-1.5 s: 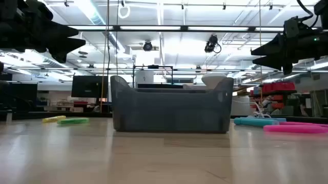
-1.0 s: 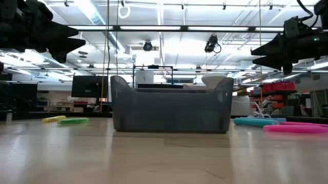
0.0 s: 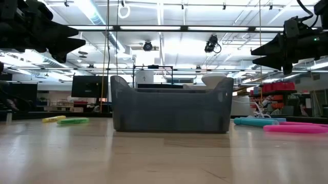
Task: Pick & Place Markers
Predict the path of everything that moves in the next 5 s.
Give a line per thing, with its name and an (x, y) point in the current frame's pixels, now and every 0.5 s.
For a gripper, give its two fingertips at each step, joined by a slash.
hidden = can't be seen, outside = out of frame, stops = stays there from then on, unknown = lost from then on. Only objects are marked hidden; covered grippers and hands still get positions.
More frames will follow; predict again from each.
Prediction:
robot's left gripper: (86, 44)/(79, 35) (86, 44)/(79, 35) (86, 42)/(80, 33) (86, 42)/(80, 30) (83, 23)/(75, 10) (84, 15)/(80, 3) (97, 3)/outside (90, 7)/outside (81, 22)/(90, 11) (75, 33)/(88, 26) (77, 51)/(91, 48)

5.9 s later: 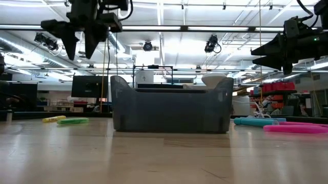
green marker: (73, 121) (73, 121) (73, 121) (74, 121) (74, 121) (75, 121) (79, 121) (82, 116) (82, 102) (73, 86) (71, 64)
robot's left gripper: (72, 61)/(87, 60) (61, 79)/(77, 79) (62, 98)/(78, 99) (65, 113)/(81, 115) (70, 121)/(85, 123) (77, 123)/(92, 124) (79, 124)/(87, 124) (83, 124)/(86, 124) (85, 107)/(87, 107) (66, 92)/(67, 92) (77, 65)/(76, 64)

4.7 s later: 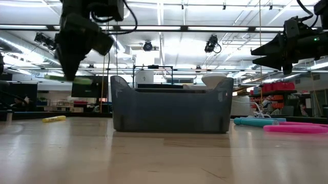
green marker: (68, 79) (73, 54) (69, 52) (108, 51) (142, 53) (158, 73) (166, 94) (166, 115) (165, 119) (163, 126) (163, 126)
robot's left gripper: (70, 82)/(71, 81) (72, 57)/(71, 55) (71, 56)/(70, 55) (113, 53)/(112, 51) (145, 54)/(145, 52) (159, 70)/(159, 69) (166, 101)/(166, 101) (163, 119)/(163, 119) (165, 120)/(165, 118) (165, 114)/(165, 111) (167, 80)/(169, 73)

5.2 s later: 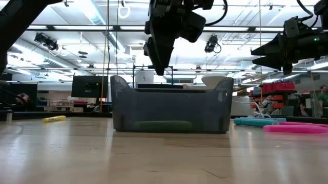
robot's left gripper: (159, 77)/(163, 70) (157, 77)/(166, 72) (156, 74)/(167, 70) (146, 61)/(156, 55) (98, 58)/(106, 50) (35, 52)/(36, 42) outside outside outside outside outside

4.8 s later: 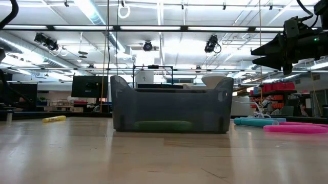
teal marker: hidden hidden hidden hidden hidden (1, 10) (17, 16) (75, 30) (135, 52) (157, 59) (154, 80)
robot's left gripper: outside outside outside outside outside outside outside (74, 37)/(72, 35) (132, 57)/(132, 55) (156, 64)/(156, 63) (151, 84)/(151, 84)

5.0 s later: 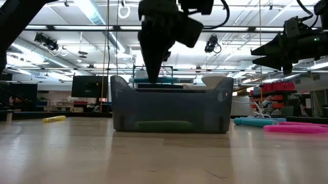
teal marker: (154, 80) (157, 102) (155, 119) (155, 123) stops
robot's left gripper: (151, 84)/(151, 84) (156, 106)/(156, 105) (151, 124)/(151, 124) (152, 121)/(152, 121) (158, 100)/(159, 97) (172, 68)/(175, 61) (171, 63)/(174, 54) (146, 59)/(148, 48) (82, 41)/(73, 24) outside outside

